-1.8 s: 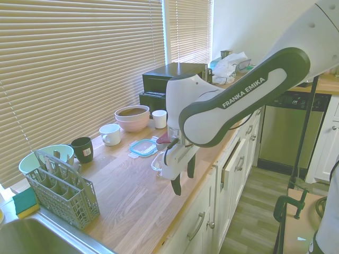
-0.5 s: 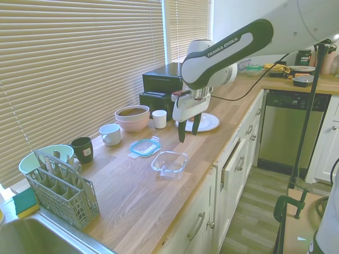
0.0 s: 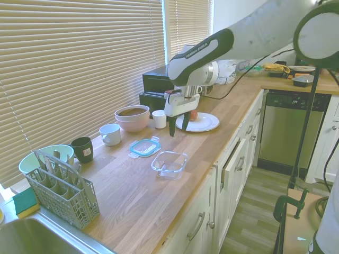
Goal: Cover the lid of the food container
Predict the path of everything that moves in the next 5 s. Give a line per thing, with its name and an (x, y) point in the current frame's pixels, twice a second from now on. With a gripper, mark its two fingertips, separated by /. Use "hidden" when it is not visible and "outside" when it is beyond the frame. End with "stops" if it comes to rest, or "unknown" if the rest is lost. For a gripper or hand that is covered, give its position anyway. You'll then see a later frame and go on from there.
clear lid with blue rim: (145, 148) (145, 148) (145, 148) (145, 148) (144, 149) (142, 150) (142, 150) (139, 151) (136, 154) (132, 156) (136, 148)
gripper: (184, 131)/(173, 136) (177, 130)/(167, 133) (167, 134)/(159, 137) (163, 138)/(154, 140) (158, 138)/(149, 140) (154, 140)/(144, 142) (153, 141)/(143, 143) (151, 142)/(143, 144) (147, 145)/(143, 146) (142, 147)/(142, 147) (143, 135)/(143, 135)

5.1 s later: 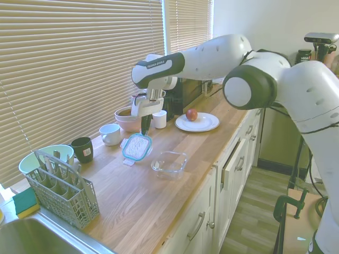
clear lid with blue rim: (137, 147) (148, 143) (160, 138) (170, 136) (170, 138) (168, 142) (167, 146) (168, 150) (168, 152) (162, 157) (160, 164)
clear glass food container: (169, 165) (169, 165) (169, 165) (169, 165) (169, 165) (169, 165) (169, 166) (167, 169) stops
gripper: (144, 133)/(144, 133) (154, 126)/(154, 126) (165, 123)/(165, 123) (172, 120)/(172, 120) (175, 122)/(175, 122) (166, 127)/(166, 127) (166, 141)/(166, 141) (165, 145)/(165, 145) (166, 142)/(166, 142) (153, 153)/(153, 153) (147, 168)/(147, 168)

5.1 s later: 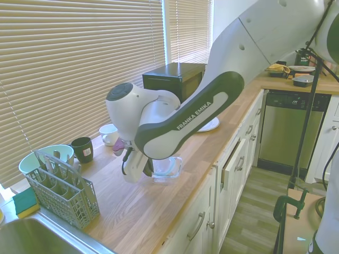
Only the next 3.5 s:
clear lid with blue rim: (160, 166) (172, 156) (175, 157) (177, 158) stops
clear glass food container: (166, 169) (176, 164) (177, 163) stops
gripper: (150, 172)/(150, 172) (166, 156)/(166, 156) (170, 158)/(170, 158) (174, 164)/(174, 164) (176, 167)/(176, 167) (175, 167)/(175, 168) (172, 156)/(168, 167) (198, 146)/(189, 160)

